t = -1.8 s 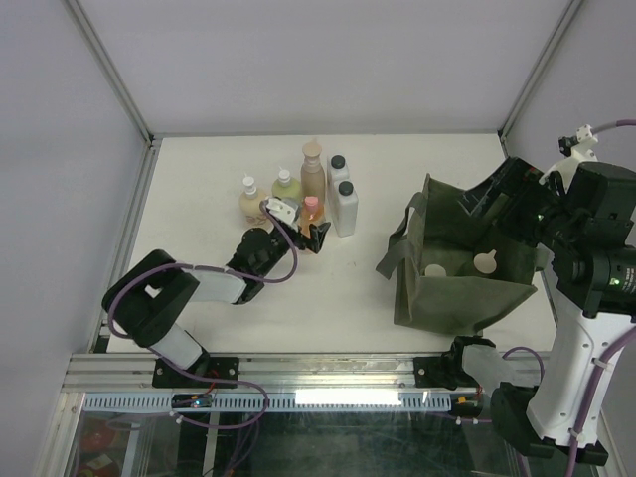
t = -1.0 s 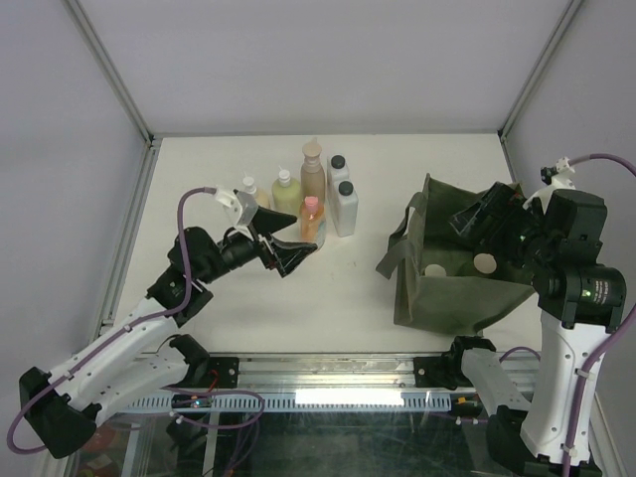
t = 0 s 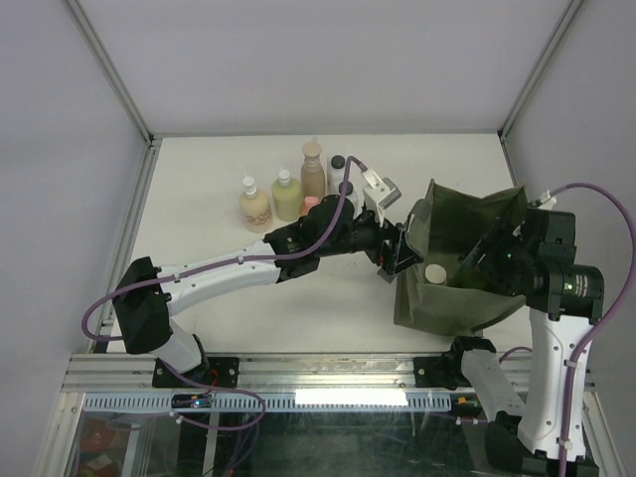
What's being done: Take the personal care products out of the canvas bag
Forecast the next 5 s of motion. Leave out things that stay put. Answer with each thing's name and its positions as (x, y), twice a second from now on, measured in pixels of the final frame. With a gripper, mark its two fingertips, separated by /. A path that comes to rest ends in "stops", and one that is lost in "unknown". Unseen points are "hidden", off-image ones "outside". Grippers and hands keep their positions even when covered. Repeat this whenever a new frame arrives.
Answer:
olive green canvas bag: (462, 260) (471, 280) (474, 287) (474, 285) (466, 277) (461, 272) (463, 269) (460, 261) (462, 266) stops
pale green bottle with cream cap: (430, 288) (432, 292) (436, 298) (436, 301) (435, 302) (435, 301) hidden hidden hidden hidden hidden
green bottle with beige pump: hidden (475, 282) (465, 304) (462, 308) hidden hidden hidden hidden hidden hidden hidden
robot's left gripper: (403, 235)/(423, 257) (405, 280)/(419, 310) (410, 298)/(422, 332) (410, 295)/(422, 330) (405, 289)/(417, 324) (404, 287)/(416, 323) (407, 270)/(423, 309) (404, 227)/(426, 260) (409, 258)/(428, 288) (407, 271)/(422, 304) (411, 275)/(424, 309)
robot's right gripper: (462, 258)/(482, 273) (444, 298)/(462, 315) (461, 278)/(486, 303) (435, 280)/(460, 297) (429, 284)/(453, 298) (428, 286)/(452, 295) (439, 284)/(443, 285) (441, 271)/(441, 271) (435, 266)/(460, 280) (443, 241)/(470, 262) (455, 233)/(477, 253)

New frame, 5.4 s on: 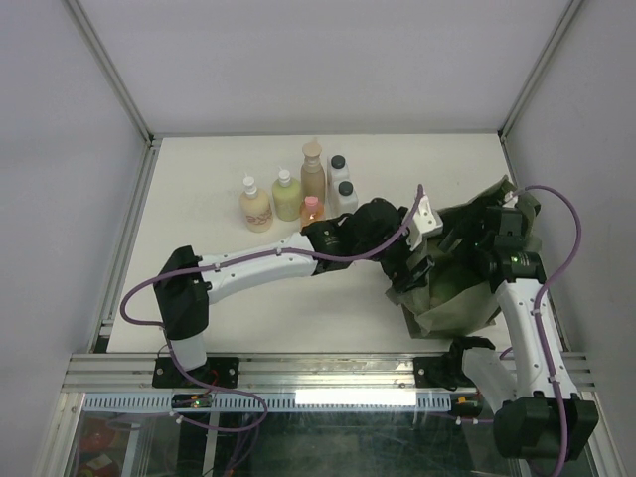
olive green canvas bag: (465, 263) (455, 258) (446, 253) (439, 251) (442, 264) (437, 265) (440, 253) (442, 252) (439, 249) stops
robot's left gripper: (410, 249)/(426, 282) (406, 212)/(431, 241) (367, 187)/(400, 212) (371, 198)/(401, 224) (381, 227)/(405, 255) (374, 255)/(395, 285) (368, 267)/(386, 299) (364, 248)/(384, 282) (332, 207)/(363, 237) (313, 191)/(348, 219) (308, 185)/(344, 213)
robot's right gripper: (440, 244)/(463, 261) (418, 235)/(441, 246) (368, 241)/(389, 246) (413, 250)/(439, 262) (434, 300)/(446, 316) (430, 286)/(447, 304) (432, 243)/(453, 258) (415, 229)/(441, 247) (401, 239)/(428, 262) (393, 245)/(415, 268) (394, 250)/(412, 268)

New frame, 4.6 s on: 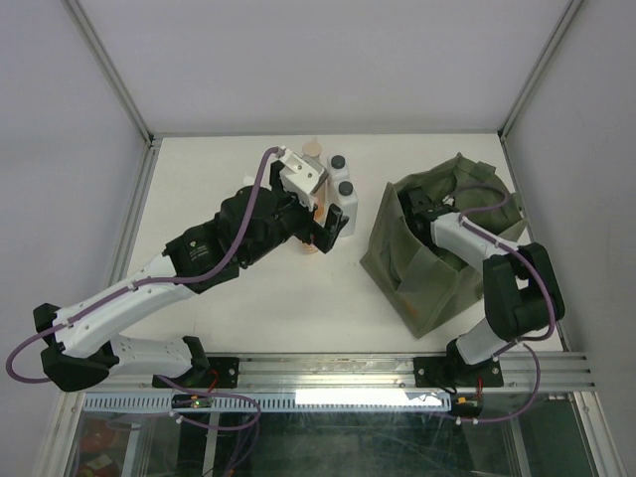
pale green bottle with cream cap: hidden hidden hidden hidden (447, 211) (452, 191) (441, 176) (392, 168) (338, 188) (327, 199) (325, 200)
robot's left gripper: (312, 190)/(348, 217) (307, 185)/(344, 213) (309, 181)/(346, 209) (314, 179)/(351, 207) (321, 176)/(357, 205) (323, 172)/(360, 200) (329, 153)/(369, 176) (315, 123)/(351, 134) (305, 154)/(330, 150) (287, 170)/(315, 159) (307, 198)/(331, 186)
robot's right gripper: (392, 246)/(414, 268) (394, 250)/(412, 268) (399, 253)/(420, 266) (414, 234)/(437, 245) (425, 225)/(451, 234) (438, 186)/(467, 193) (423, 178)/(450, 182) (378, 173)/(397, 163) (320, 205)/(332, 187) (312, 212)/(324, 194) (307, 211)/(318, 192)

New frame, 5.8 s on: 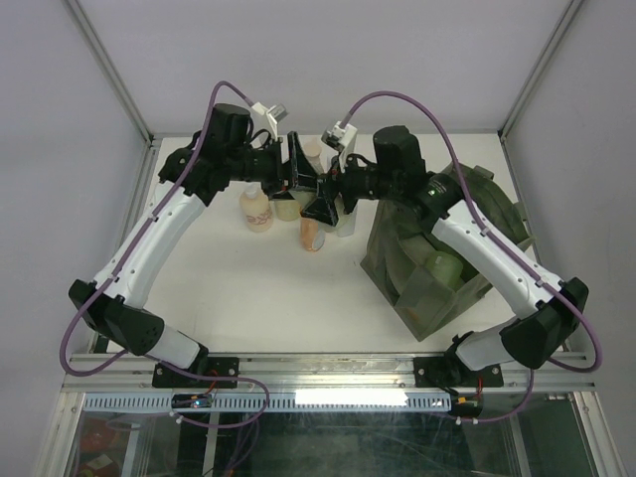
olive green canvas bag: (440, 248) (440, 248) (440, 248) (440, 248) (440, 248) (437, 250) (441, 256) (442, 258) (440, 259) (441, 262) (444, 267)
pale green bottle with cream cap: (320, 202) (295, 213) (261, 230) (252, 237) (250, 241) (250, 241) hidden hidden (250, 241) stops
robot's left gripper: (309, 194)/(325, 186) (258, 205)/(280, 201) (238, 238)/(261, 236) (239, 236)/(262, 235) (231, 235)/(265, 234) (255, 182)/(290, 183) (370, 218)/(398, 236) (381, 231)/(407, 257) (381, 227)/(409, 253) (378, 253)/(401, 283) (373, 252)/(397, 282)
robot's right gripper: (302, 211)/(316, 188) (329, 200)/(353, 170) (378, 173)/(418, 154) (408, 206)/(451, 203) (412, 215)/(454, 216) (432, 256)/(452, 265) (403, 300)/(415, 308) (408, 285)/(428, 299) (433, 241)/(469, 256) (430, 267)/(462, 275) (420, 301)/(443, 307)

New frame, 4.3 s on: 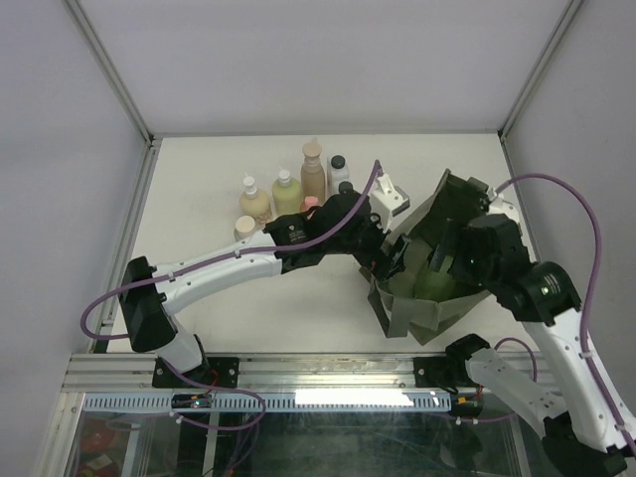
olive green canvas bag: (440, 260) (443, 265) (447, 268) (453, 270) (457, 276) (457, 269) (458, 258) (460, 250) (462, 246) (464, 242) (463, 240)
green bottle with beige pump: (434, 283) (435, 286) (436, 288) hidden (435, 297) hidden hidden hidden hidden hidden hidden
robot's left gripper: (379, 240)/(404, 267) (376, 256)/(399, 285) (384, 217)/(413, 244) (385, 242)/(416, 258) (381, 301)/(400, 322) (388, 295)/(396, 303) (393, 233)/(394, 234) (425, 227)/(426, 228) (445, 198)/(445, 198) (442, 207)/(442, 208) (442, 216)/(443, 217)
robot's right gripper: (432, 256)/(468, 266) (426, 291)/(450, 298) (415, 301)/(438, 304) (409, 295)/(432, 296) (432, 282)/(461, 291) (443, 295)/(470, 308) (424, 271)/(456, 286) (436, 252)/(469, 266) (441, 255)/(474, 270) (449, 256)/(473, 280) (446, 233)/(465, 260)

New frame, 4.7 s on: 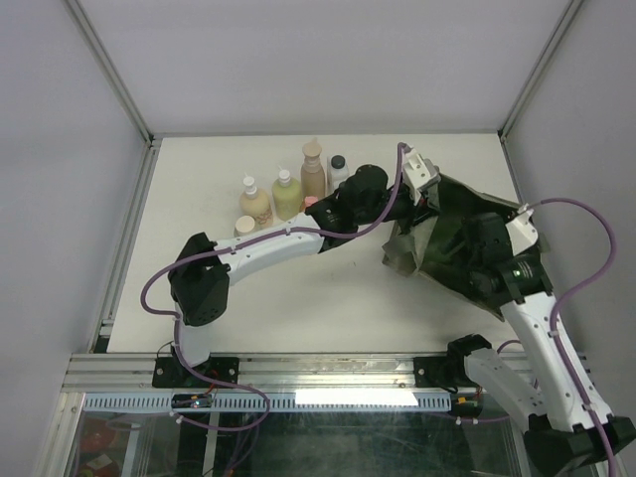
robot's left gripper: (440, 210)/(441, 210) (445, 221)/(446, 222) (444, 218)/(445, 219) (445, 214)/(445, 214) (448, 221)/(448, 222) (442, 215)/(442, 216) (437, 213)/(437, 214) (426, 227)/(426, 228) (419, 238)/(420, 238) (413, 233)/(413, 234) (431, 211)/(431, 212)
robot's right gripper: (449, 247)/(472, 272) (443, 232)/(461, 260) (439, 236)/(461, 264) (434, 249)/(454, 279) (429, 245)/(446, 276) (425, 249)/(444, 277) (425, 253)/(442, 278) (426, 237)/(444, 263) (431, 233)/(445, 252) (435, 223)/(457, 245) (447, 230)/(473, 249)

